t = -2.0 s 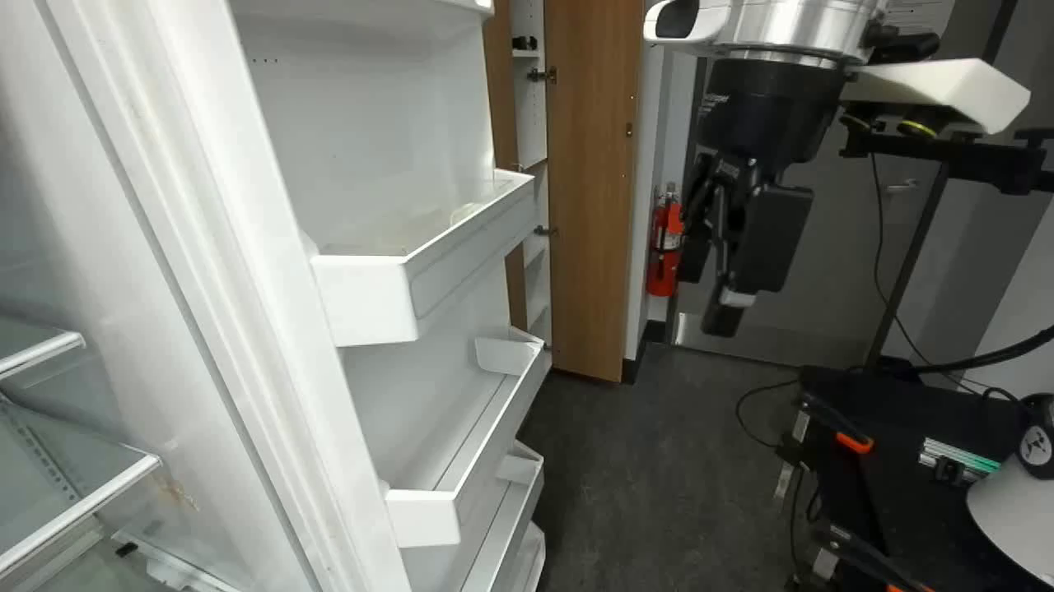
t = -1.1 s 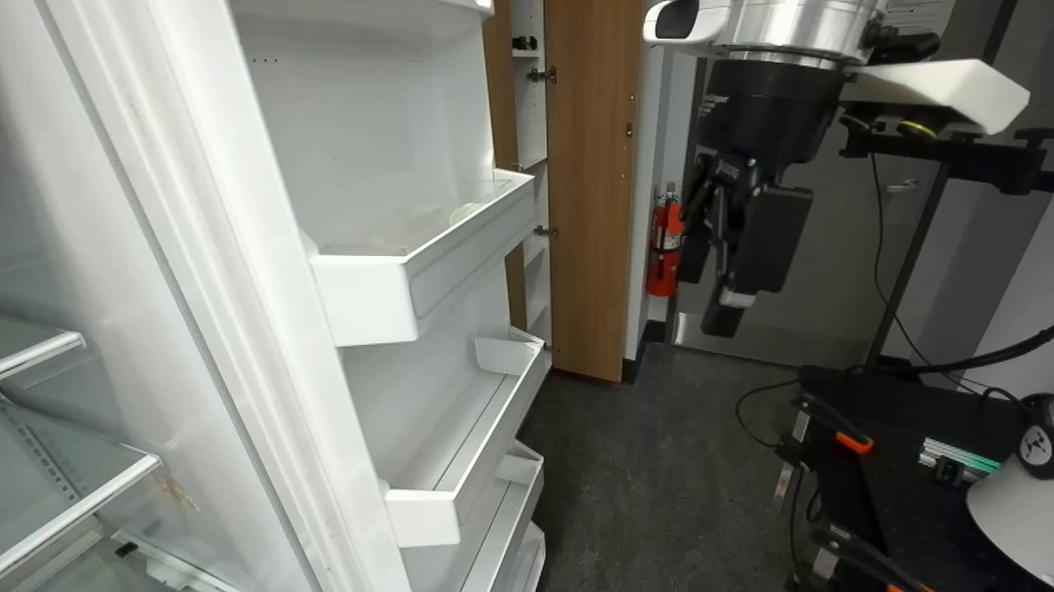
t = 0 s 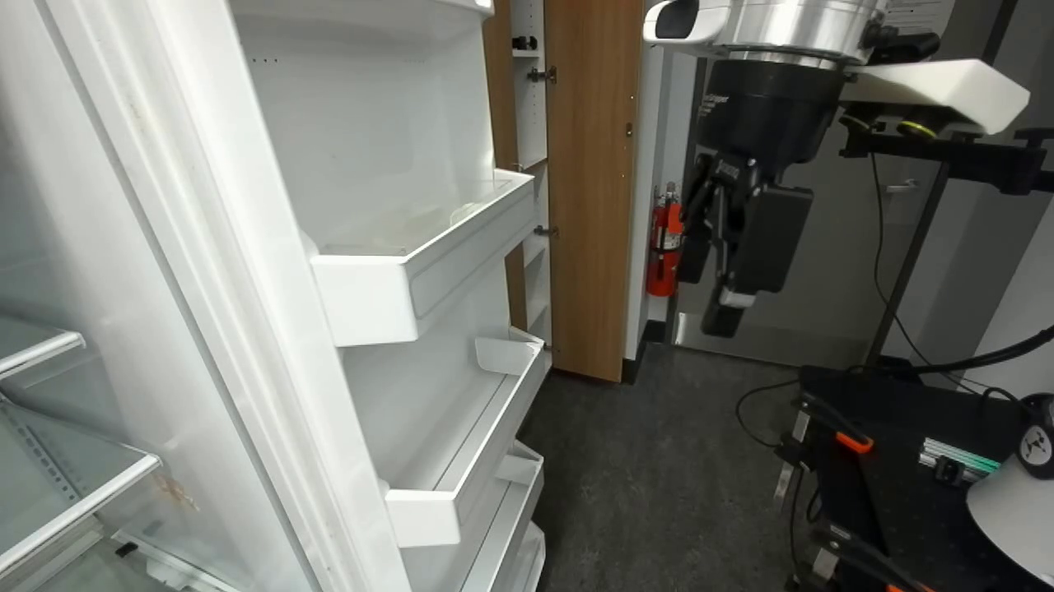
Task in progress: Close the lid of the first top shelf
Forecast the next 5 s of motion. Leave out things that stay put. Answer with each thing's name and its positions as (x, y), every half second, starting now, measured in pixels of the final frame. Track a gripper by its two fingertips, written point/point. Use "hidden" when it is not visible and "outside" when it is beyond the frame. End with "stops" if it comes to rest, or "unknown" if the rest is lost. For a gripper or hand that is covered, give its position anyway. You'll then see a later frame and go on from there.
gripper: (686, 280)/(713, 330) (686, 280)/(713, 330) (686, 280)/(713, 330) (664, 249)/(685, 292) (585, 142)/(580, 162) outside outside outside outside outside outside

